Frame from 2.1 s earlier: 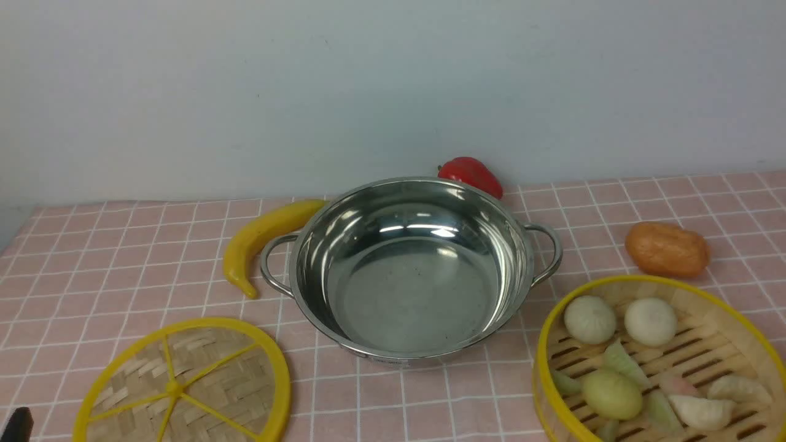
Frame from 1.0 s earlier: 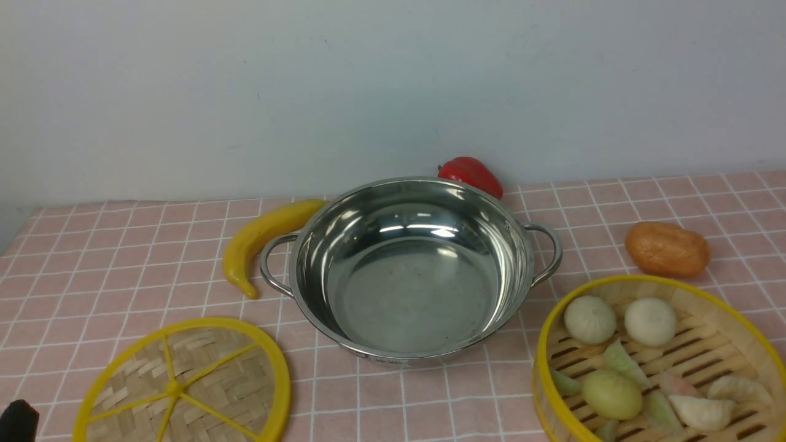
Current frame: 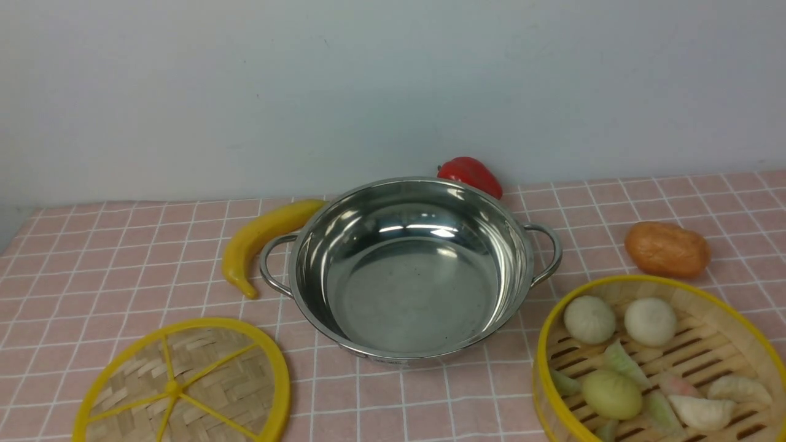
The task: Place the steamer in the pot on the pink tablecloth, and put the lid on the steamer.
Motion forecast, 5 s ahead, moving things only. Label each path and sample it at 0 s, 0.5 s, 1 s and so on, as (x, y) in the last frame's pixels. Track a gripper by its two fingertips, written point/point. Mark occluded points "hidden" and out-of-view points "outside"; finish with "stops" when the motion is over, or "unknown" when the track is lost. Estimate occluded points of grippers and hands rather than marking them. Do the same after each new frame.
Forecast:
bamboo steamer with buns and dumplings: (663, 374) (663, 374) (663, 374) (663, 374) (679, 375) (678, 356) (561, 242) (503, 250) (446, 257) (411, 262) (411, 263)
robot's left gripper: outside outside (42, 386)/(79, 382) (55, 382)/(90, 378) (55, 381)/(90, 379) (55, 381)/(90, 379) (55, 381)/(90, 379) (55, 381)/(90, 379) (56, 374)/(90, 372) stops
robot's right gripper: outside outside outside (765, 341)/outside (779, 378)/outside outside (632, 197)/(638, 197) (500, 190)/(506, 189) (493, 221)/(499, 220) (488, 236)/(493, 235) (481, 237)/(495, 235)

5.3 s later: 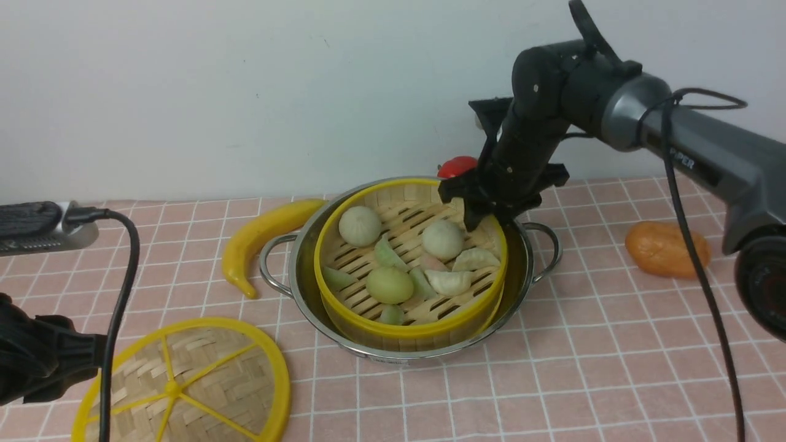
woven lid with yellow rim: (181, 397) (181, 397) (181, 397) (187, 395) (189, 394) (189, 394) (189, 394) (215, 350) (269, 256) (382, 235) (403, 246)
robot's left gripper: (56, 366)/(90, 364) (110, 359)/(139, 356) (163, 387)/(188, 383) (177, 382)/(182, 381) (176, 382)/(181, 381) (161, 379)/(194, 375) (170, 388)/(194, 385) (160, 381)/(173, 381) (191, 233)/(205, 236) (375, 205)/(387, 211) (396, 218)/(408, 224)
robot's right gripper: (469, 227)/(497, 223) (473, 54)/(513, 51) outside outside outside outside outside outside outside outside outside

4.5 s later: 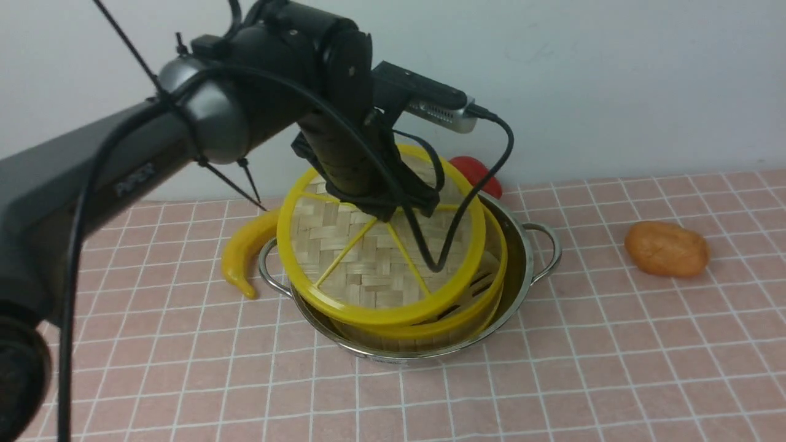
woven lid with yellow rim: (382, 235) (403, 246) (408, 250) stops
robot's left gripper: (375, 205)/(387, 211) (396, 218)/(408, 224) (404, 217)/(415, 223) (406, 226)/(417, 231) (406, 227)/(418, 233) (362, 151)/(417, 183) outside (275, 120)/(275, 120) (275, 282)/(276, 283) (126, 223)/(129, 225) outside/(7, 413)

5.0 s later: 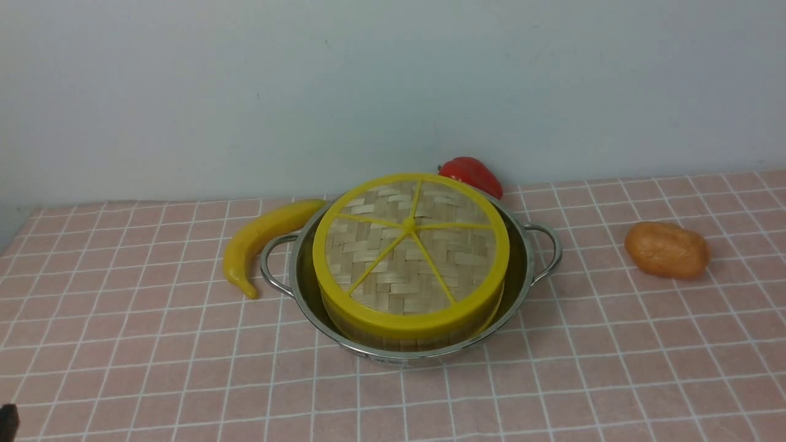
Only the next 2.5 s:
robot's left gripper: outside/(7, 413) outside outside stops

